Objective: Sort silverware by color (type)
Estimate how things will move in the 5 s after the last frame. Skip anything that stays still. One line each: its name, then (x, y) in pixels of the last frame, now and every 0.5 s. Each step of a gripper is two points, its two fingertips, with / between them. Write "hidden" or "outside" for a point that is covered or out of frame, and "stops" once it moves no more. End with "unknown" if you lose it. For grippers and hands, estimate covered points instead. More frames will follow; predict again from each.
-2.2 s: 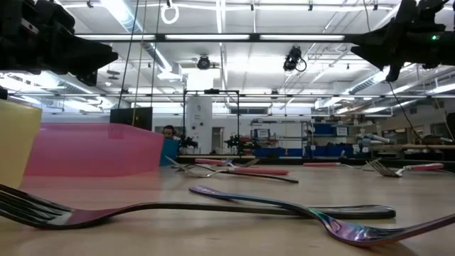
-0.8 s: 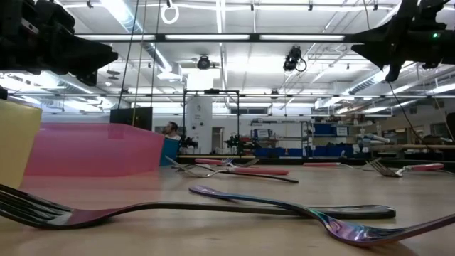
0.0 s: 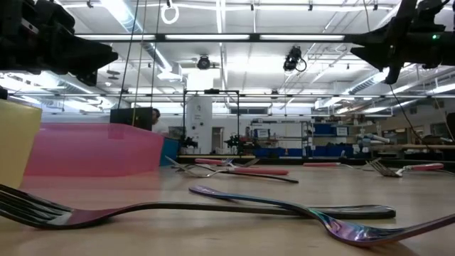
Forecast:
robot's left gripper: (116, 56)/(111, 51) (116, 56)/(111, 51) (116, 56)/(111, 51) (116, 56)/(111, 51) (116, 57)/(111, 50) (116, 56)/(111, 49) (116, 44)/(111, 37) (118, 46)/(113, 39) stops
robot's right gripper: (350, 40)/(351, 50) (349, 37)/(349, 46) (339, 36)/(338, 45) (331, 39)/(331, 48) (311, 7)/(311, 15) (259, 36)/(262, 42) (230, 89)/(236, 93) (222, 122)/(229, 125) (218, 144)/(226, 145) (224, 152)/(231, 153) (224, 161)/(231, 161)

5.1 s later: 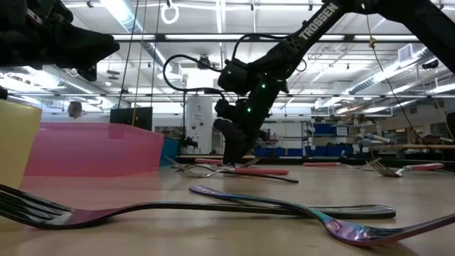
pink-handled fork: (226, 163) (229, 162) (231, 163) (232, 164) (232, 164) (233, 164) (233, 164) (233, 163) (233, 162) (230, 148) (194, 101)
robot's right gripper: (224, 161)/(231, 160) (227, 161)/(233, 160) (229, 159)/(229, 159) (230, 157)/(235, 156) (228, 161)/(234, 161) (231, 167)/(237, 166) (231, 168)/(237, 168) (231, 169)/(237, 168) (233, 169)/(234, 169) (228, 143)/(229, 143) (188, 90)/(189, 91)

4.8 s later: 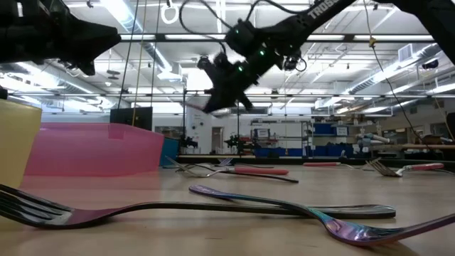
pink-handled fork: (208, 111) (173, 87) (145, 103) (135, 112) hidden hidden hidden hidden hidden hidden hidden
robot's left gripper: (120, 39)/(117, 33) (121, 40)/(118, 34) (121, 41)/(118, 35) (121, 39)/(118, 33) (120, 36)/(117, 29) (118, 25)/(114, 17) (118, 24)/(114, 16) (142, 27)/(138, 17) (183, 55)/(187, 51) (200, 119)/(205, 118) (206, 151)/(211, 151)
robot's right gripper: (202, 107)/(204, 107) (171, 85)/(173, 86) (140, 98)/(141, 99) (137, 106)/(140, 108) (139, 107)/(143, 110) (152, 73)/(154, 79) (214, 36)/(217, 40) (252, 14)/(254, 16) (263, 21)/(266, 22) stops

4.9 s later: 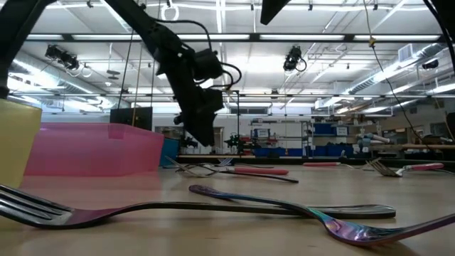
dark metallic fork: (200, 165) (200, 165) (200, 165) (201, 145) (173, 96) (124, 67) hidden hidden hidden hidden hidden
robot's left gripper: (206, 146)/(212, 146) (200, 166)/(206, 166) (202, 169)/(204, 169) (206, 155)/(206, 155) (197, 84)/(197, 84) (110, 73)/(110, 73) (89, 110)/(88, 109) (84, 136)/(82, 135) (88, 134)/(83, 132) (86, 122)/(79, 119) (78, 112)/(70, 109)
robot's right gripper: (263, 23)/(266, 24) (263, 21)/(265, 22) (263, 21)/(265, 22) (263, 21)/(265, 23) (265, 18)/(267, 20) (264, 18)/(267, 20) (264, 18)/(267, 20) (264, 16)/(266, 18) (263, 11)/(266, 14) (272, 19)/(275, 22) (276, 73)/(279, 73)

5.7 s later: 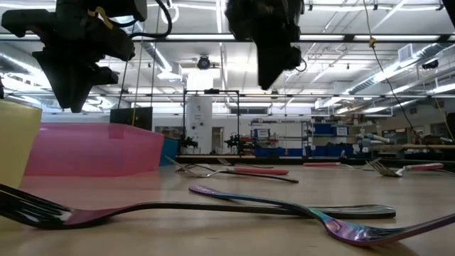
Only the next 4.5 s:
dark metallic fork: (181, 209) (181, 209) (181, 209) (181, 209) (181, 209) (181, 209) (184, 210) (176, 208) (167, 190) (158, 172)
iridescent rainbow fork: (328, 218) (328, 218) (328, 218) (328, 218) (328, 218) (328, 218) (328, 218) (328, 218) (321, 194) (313, 171)
robot's left gripper: (76, 112)/(67, 108) (76, 112)/(68, 108) (77, 109)/(69, 105) (51, 100)/(37, 94) (49, 95)/(34, 87) (52, 95)/(37, 87) (53, 94)/(39, 86) (59, 91)/(46, 83) stops
robot's right gripper: (260, 84)/(263, 88) (242, 37)/(244, 54) (231, 101)/(247, 119) (225, 151)/(242, 163) (175, 139)/(183, 152) (187, 172)/(187, 184) (216, 213)/(212, 206) (183, 210)/(188, 204) (183, 243)/(183, 241) (150, 162)/(151, 162)

